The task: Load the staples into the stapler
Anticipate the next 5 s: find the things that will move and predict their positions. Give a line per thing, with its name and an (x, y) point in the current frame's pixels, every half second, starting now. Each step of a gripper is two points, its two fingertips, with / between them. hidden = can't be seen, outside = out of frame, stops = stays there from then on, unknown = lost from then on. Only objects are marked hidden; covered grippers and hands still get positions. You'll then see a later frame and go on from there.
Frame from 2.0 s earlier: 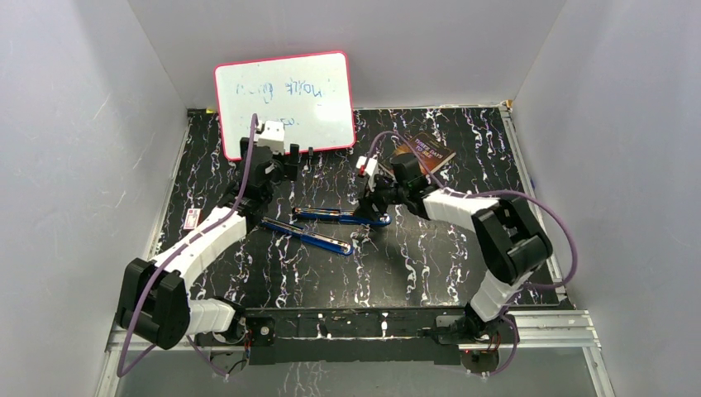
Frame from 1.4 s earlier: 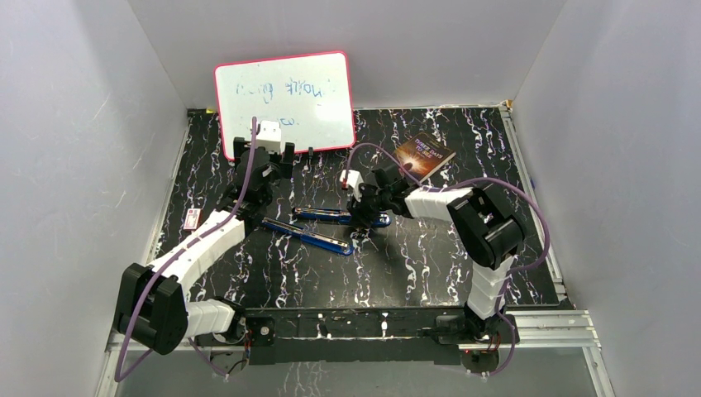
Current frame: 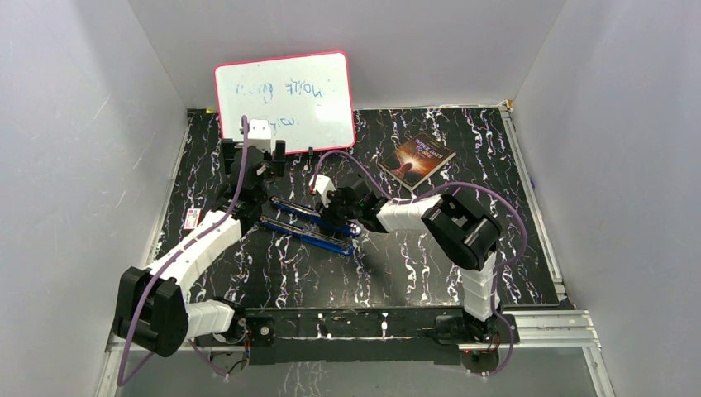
red and white staple box: (192, 218) hidden hidden (192, 218) (192, 218) (193, 219) (197, 220) (203, 220) (203, 220) (204, 220) (208, 216)
robot's left gripper: (237, 152)/(272, 152) (216, 163)/(253, 157) (198, 200)/(231, 188) (175, 208)/(205, 196) (174, 211)/(203, 199) (182, 212)/(209, 199) (190, 220)/(215, 205) (193, 223)/(217, 207) (184, 229)/(208, 212) (189, 225)/(205, 213) (201, 215)/(213, 207)
robot's right gripper: (320, 219)/(323, 213) (312, 211)/(320, 196) (318, 213)/(330, 200) (328, 221)/(340, 206) (337, 236)/(349, 221) stops

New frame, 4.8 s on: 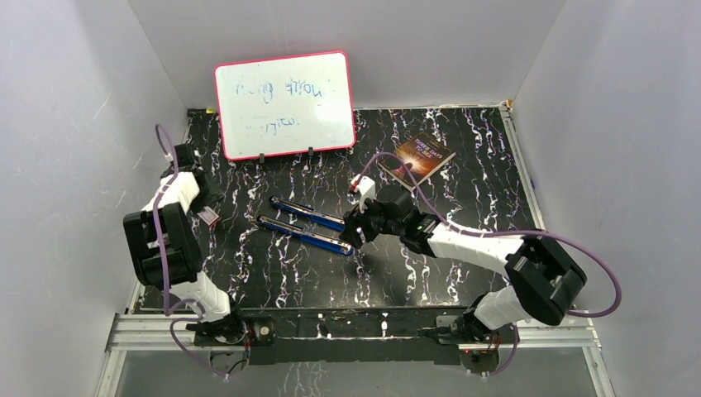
red and white staple box: (208, 216) (208, 216) (210, 218) (208, 218) (209, 216) (230, 198) (275, 207) (327, 232) (359, 248) hidden hidden
robot's left gripper: (205, 209)/(217, 202) (204, 210)/(227, 198) (197, 226)/(219, 212) (197, 222)/(210, 213) (204, 218)/(212, 212) (226, 193)/(237, 190) (279, 190)/(290, 192) (337, 228)/(347, 235) (354, 262)/(360, 272) (352, 270)/(356, 281) (363, 262)/(367, 279)
robot's right gripper: (339, 236)/(353, 221) (343, 224)/(360, 211) (343, 224)/(360, 211) (343, 226)/(359, 213) (343, 225)/(360, 212) (352, 220)/(370, 208) (390, 206)/(411, 203) (407, 203)/(427, 205) (408, 205)/(428, 209) (408, 207)/(428, 210) (413, 209)/(432, 213)

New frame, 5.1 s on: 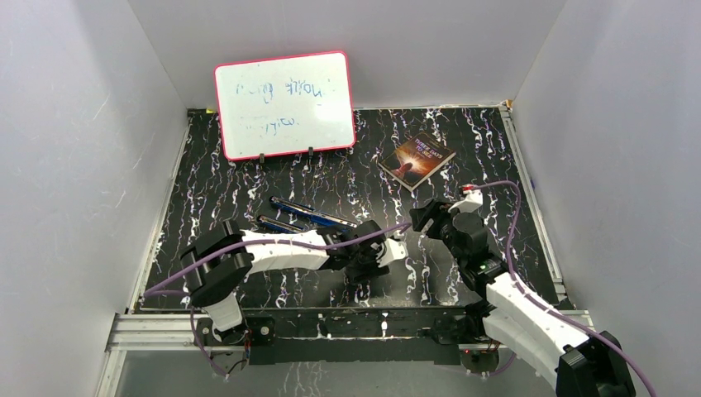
robot's left gripper: (363, 263)/(367, 279) (356, 241)/(369, 267) (322, 221)/(347, 231) (308, 226)/(336, 228) (307, 234)/(334, 234) (304, 238)/(331, 236) (304, 238)/(331, 236) (304, 241)/(329, 238) (304, 241)/(327, 238) (306, 254)/(324, 249) (329, 263)/(337, 259)
robot's right gripper: (412, 209)/(432, 213) (418, 213)/(438, 217) (393, 219)/(412, 210) (376, 236)/(385, 214) (374, 256)/(374, 230) (376, 269)/(370, 245) (372, 276)/(364, 254) (369, 276)/(363, 255) (373, 280)/(368, 262) stops

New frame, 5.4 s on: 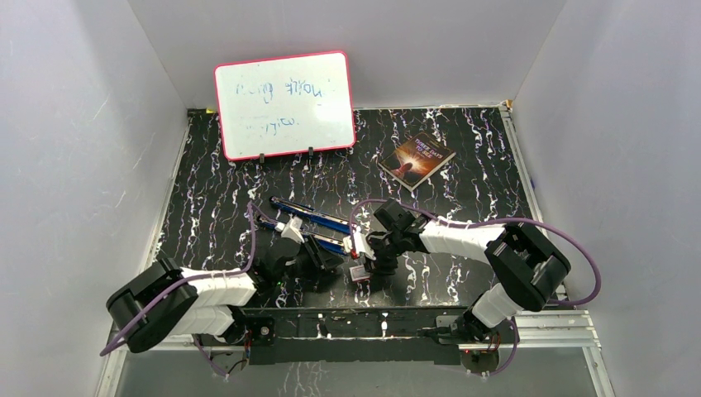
red and white staple box: (363, 272) (360, 270) (360, 268) (359, 268) (359, 268) (360, 268) (375, 254) (388, 225) (386, 201) (379, 201) (378, 202)
robot's left gripper: (337, 263)/(342, 259) (343, 266)/(348, 263) (348, 267)/(352, 265) (353, 266)/(356, 264) (355, 266)/(357, 265) (358, 266)/(358, 265) (374, 251)/(374, 251) (382, 214)/(383, 214) (375, 195)/(375, 194) stops
robot's right gripper: (370, 277)/(366, 265) (368, 275)/(366, 263) (367, 273)/(365, 261) (366, 272)/(364, 260) (366, 272)/(364, 260) (365, 273)/(363, 249) (390, 217)/(412, 205) (425, 182)/(448, 185) (410, 188)/(428, 192) (398, 196)/(411, 201) (388, 198)/(400, 202)

